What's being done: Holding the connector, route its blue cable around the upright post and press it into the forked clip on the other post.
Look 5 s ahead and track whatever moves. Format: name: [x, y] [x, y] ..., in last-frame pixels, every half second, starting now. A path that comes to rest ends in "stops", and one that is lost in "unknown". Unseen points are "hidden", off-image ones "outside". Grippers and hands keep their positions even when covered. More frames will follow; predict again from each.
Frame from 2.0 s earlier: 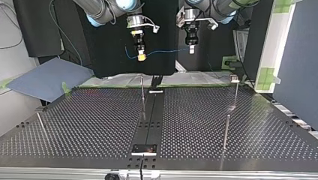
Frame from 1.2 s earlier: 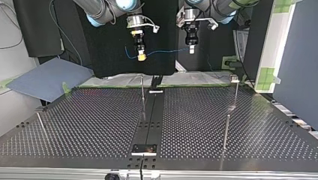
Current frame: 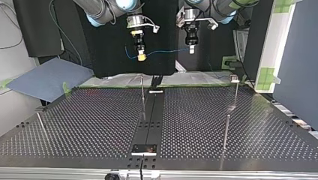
blue cable with connector: [168, 52] [168, 52] [168, 52] [168, 52] [168, 52] [168, 52] [168, 52] [168, 53] [168, 56] [169, 59] [171, 67]
robot's left gripper: [191, 52] [191, 52] [191, 52] [191, 52] [191, 52] [191, 52] [191, 52] [191, 52] [195, 60] [197, 60] [200, 62]
robot's right gripper: [142, 57] [142, 57] [142, 57] [142, 57] [142, 57] [142, 57] [142, 57] [142, 57] [136, 62] [136, 57] [138, 65]

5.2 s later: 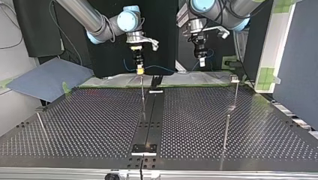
blue cable with connector: [172, 71] [177, 84] [183, 98] [191, 107] [197, 112] [202, 122] [196, 123] [194, 119] [191, 115] [191, 110] [190, 103]
robot's left gripper: [202, 65] [210, 76] [227, 91] [259, 111] [269, 133] [277, 141] [256, 139] [244, 132] [236, 128] [232, 127] [232, 125]
robot's right gripper: [140, 70] [144, 82] [145, 96] [145, 104] [146, 115] [154, 118] [153, 118] [155, 114] [155, 107] [153, 99] [154, 89]

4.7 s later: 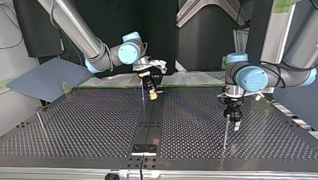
blue cable with connector: [191, 108] [189, 100] [188, 95] [186, 91] [183, 89] [183, 89] [183, 89] [182, 88] [180, 86] stops
robot's left gripper: [233, 126] [229, 122] [228, 122] [228, 122] [228, 122] [228, 122] [229, 121] [230, 121] [229, 120] [226, 116] [230, 113]
robot's right gripper: [153, 94] [154, 85] [153, 78] [148, 70] [140, 63] [137, 67] [134, 69] [130, 66] [123, 62] [118, 63] [118, 64]

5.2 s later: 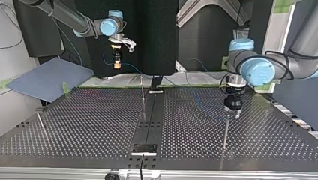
robot's left gripper: [233, 113] [243, 106] [260, 102] [272, 111] [250, 105] [251, 91] [252, 87] [251, 88] [243, 95] [219, 103] [197, 109]

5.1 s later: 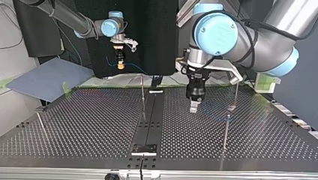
blue cable with connector: [180, 86] [180, 86] [180, 86] [180, 86] [180, 86] [181, 88] [180, 91] [179, 94] [179, 92] stops
robot's left gripper: [194, 106] [207, 104] [206, 107] [212, 113] [213, 120] [222, 136] [223, 151] [221, 152] [212, 137] [209, 128] [203, 121]

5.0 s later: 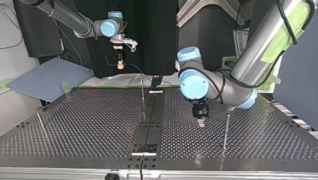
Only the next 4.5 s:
blue cable with connector: [179, 90] [180, 89] [181, 89] [183, 88] [183, 87] stops
robot's left gripper: [203, 121] [195, 106] [189, 97] [183, 91] [178, 86] [171, 80] [169, 78] [163, 75] [160, 74] [158, 74]
robot's right gripper: [121, 65] [121, 65] [121, 65] [123, 65] [124, 65] [125, 65] [126, 65] [127, 65] [128, 65] [129, 64]

